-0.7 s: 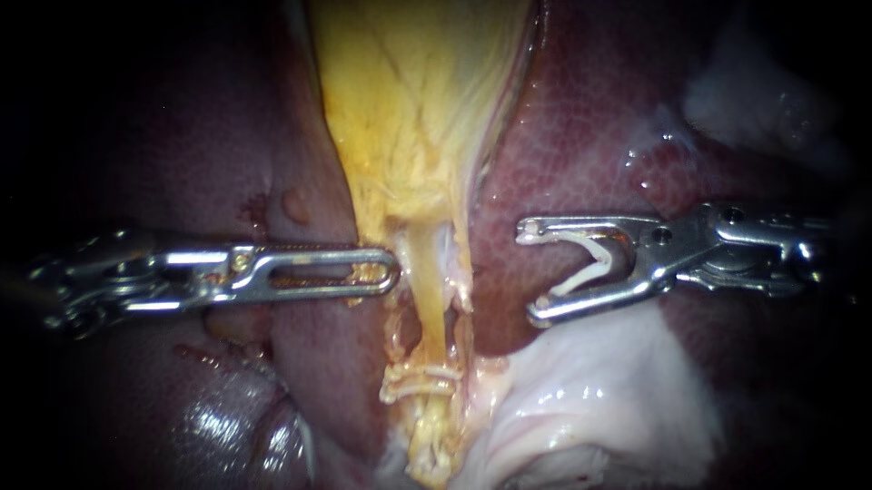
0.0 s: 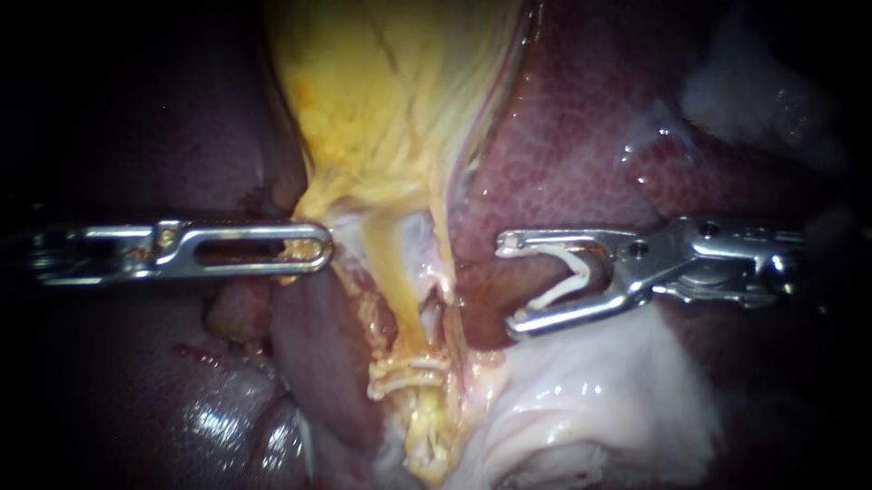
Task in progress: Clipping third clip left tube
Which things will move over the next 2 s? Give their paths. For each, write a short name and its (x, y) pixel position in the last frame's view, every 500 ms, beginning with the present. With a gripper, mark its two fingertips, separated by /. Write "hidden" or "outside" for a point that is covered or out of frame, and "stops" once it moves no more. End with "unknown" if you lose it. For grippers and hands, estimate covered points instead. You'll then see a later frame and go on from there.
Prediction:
white surgical clip: (549, 282) (489, 317) (434, 350) (405, 361) (394, 336)
right gripper: (497, 244)/(508, 328) (450, 281)/(451, 360) (401, 316)/(398, 390) (356, 334)/(370, 403) (346, 308)/(358, 372)

